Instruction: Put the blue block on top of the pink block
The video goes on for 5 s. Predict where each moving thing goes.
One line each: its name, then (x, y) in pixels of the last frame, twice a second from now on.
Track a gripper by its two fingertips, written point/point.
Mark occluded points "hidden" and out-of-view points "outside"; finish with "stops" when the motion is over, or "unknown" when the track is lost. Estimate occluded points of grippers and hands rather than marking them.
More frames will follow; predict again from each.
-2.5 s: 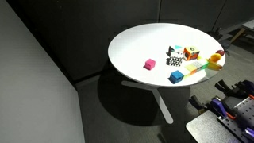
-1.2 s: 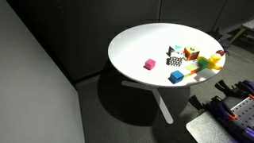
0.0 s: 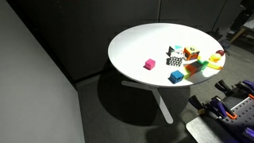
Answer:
gripper: (235, 31)/(229, 38) (225, 41)/(218, 48) (223, 43)/(216, 50) (223, 43)/(216, 50) (219, 48)/(214, 55) (208, 55)/(203, 62) (199, 60)/(197, 68) (190, 64)/(190, 72) (183, 64)/(186, 73) (181, 65)/(188, 74) (180, 66)/(189, 74)

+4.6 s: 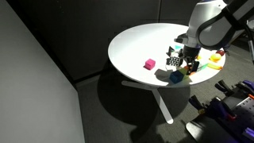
blue block: (177, 77) (177, 77) (177, 77) (177, 77) (177, 77) (177, 77) (177, 77) (177, 77) (176, 76) (175, 75) (174, 72)
gripper: (181, 65)/(188, 74) (180, 66)/(189, 74) (180, 66)/(190, 74) (180, 66)/(190, 75) (179, 67)/(189, 76) (175, 67)/(185, 76) (173, 68)/(183, 77) (172, 71)/(182, 79) (173, 74)/(179, 78) (173, 72)/(178, 77) (174, 70)/(178, 75)

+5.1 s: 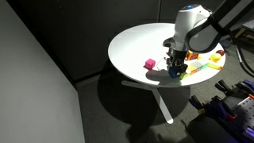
blue block: (174, 71) (171, 70) (168, 68) (163, 66) (160, 63) (158, 59) (156, 59) stops
gripper: (174, 69)/(178, 74) (171, 67)/(174, 73) (168, 65)/(169, 71) (164, 64)/(164, 69) (161, 61)/(161, 65) (159, 57)/(158, 61) (159, 57)/(156, 61) (159, 58)/(155, 61) (159, 58)/(155, 61) (158, 58)/(155, 61) (157, 56)/(153, 60)

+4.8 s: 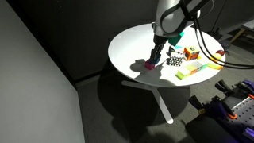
gripper: (157, 57)/(154, 61) (158, 56)/(154, 59) (158, 56)/(154, 59) (156, 56)/(152, 60) (156, 57)/(152, 61) (155, 55)/(148, 61) (154, 52)/(147, 58) (153, 47)/(146, 53) (157, 43)/(149, 50) (165, 39)/(156, 46) (173, 41)/(164, 48)

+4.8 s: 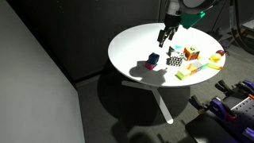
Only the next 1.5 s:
gripper: (170, 40)/(161, 47) (177, 41)/(167, 47) (183, 38)/(173, 44) (185, 31)/(174, 37)

